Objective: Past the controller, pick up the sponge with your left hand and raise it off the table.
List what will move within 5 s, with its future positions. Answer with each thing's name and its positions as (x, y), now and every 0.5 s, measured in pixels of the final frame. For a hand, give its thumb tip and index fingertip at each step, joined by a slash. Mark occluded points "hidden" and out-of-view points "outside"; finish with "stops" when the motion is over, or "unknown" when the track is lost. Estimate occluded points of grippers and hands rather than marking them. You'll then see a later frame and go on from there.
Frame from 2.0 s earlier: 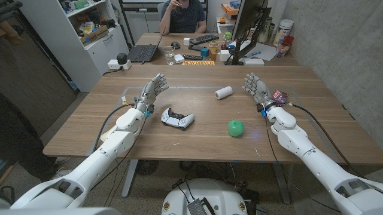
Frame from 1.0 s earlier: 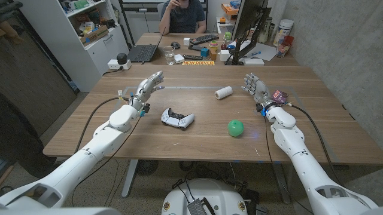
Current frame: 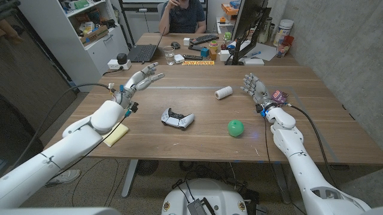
left robot hand: (165, 75)/(157, 63) (158, 80)/(149, 61) (153, 85)/(144, 61) (149, 92)/(142, 63) (142, 101)/(136, 72) (130, 106)/(124, 77) (124, 111)/(119, 83) (121, 117)/(117, 91) (119, 123)/(115, 98) (119, 129)/(114, 106) (121, 134)/(116, 111)
right robot hand: (241, 87)/(245, 75) (239, 87)/(243, 75) (237, 86)/(242, 74) (237, 86)/(241, 74) (237, 86)/(241, 74) (235, 87)/(239, 75) (234, 88)/(238, 75) stops

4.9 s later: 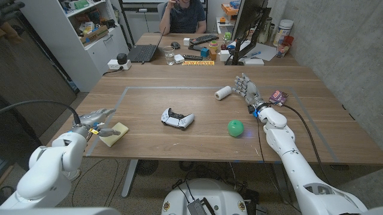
yellow sponge: (114, 134) (114, 134) (114, 134) (112, 132) (111, 130) (110, 127) (112, 120) (113, 113) (115, 105) (114, 98) (113, 90)
left robot hand: (120, 133)/(116, 110) (122, 137)/(117, 115) (124, 139)/(119, 117) (122, 133)/(118, 117) (120, 126)/(117, 117) (118, 119)/(116, 115) (118, 112)/(115, 108) (119, 105)/(114, 100) (118, 98)/(114, 93) (117, 91)/(113, 85) (113, 83)/(111, 77)

